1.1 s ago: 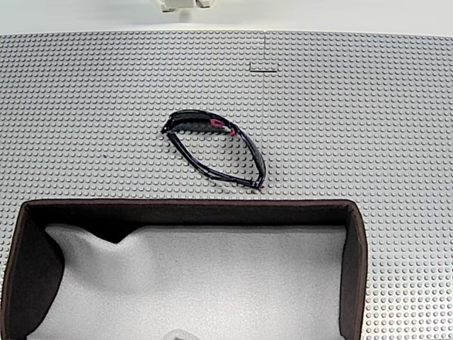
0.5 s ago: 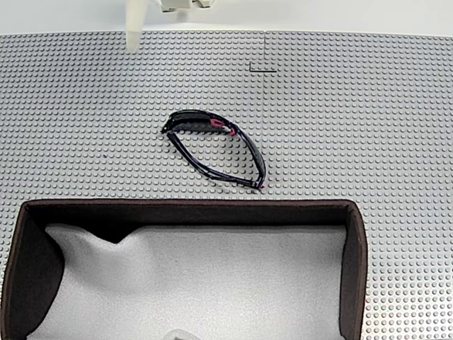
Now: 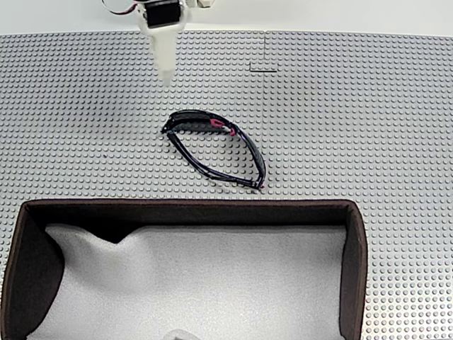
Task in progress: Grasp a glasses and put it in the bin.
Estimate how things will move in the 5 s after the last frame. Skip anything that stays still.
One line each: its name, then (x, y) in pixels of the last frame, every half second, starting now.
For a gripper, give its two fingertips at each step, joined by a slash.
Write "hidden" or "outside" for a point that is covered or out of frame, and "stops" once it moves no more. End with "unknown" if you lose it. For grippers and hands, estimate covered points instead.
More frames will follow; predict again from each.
black and pink sunglasses: (216, 147) (216, 147) (216, 147) (216, 147) (224, 125) (197, 106) (174, 107) (186, 166) (186, 204) (186, 240) (188, 286)
white robot gripper: (167, 86)/(167, 74) (193, 106)/(190, 92) (200, 120)/(196, 103) (203, 131)/(198, 112) (188, 106)/(190, 105) (164, 68)/(165, 71) (149, 60)/(150, 62) (155, 119)/(156, 120) (157, 158)/(159, 159) (158, 169)/(160, 164) (160, 167)/(161, 154)

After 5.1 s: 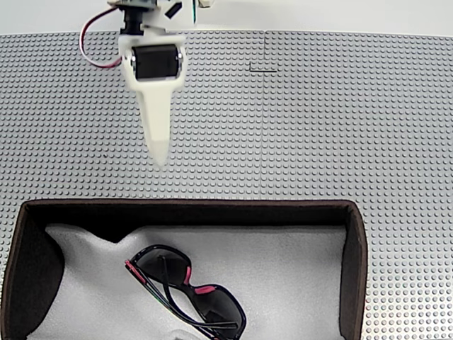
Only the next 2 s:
white robot gripper: (161, 166)/(161, 152) (124, 37)/(127, 27) outside outside outside

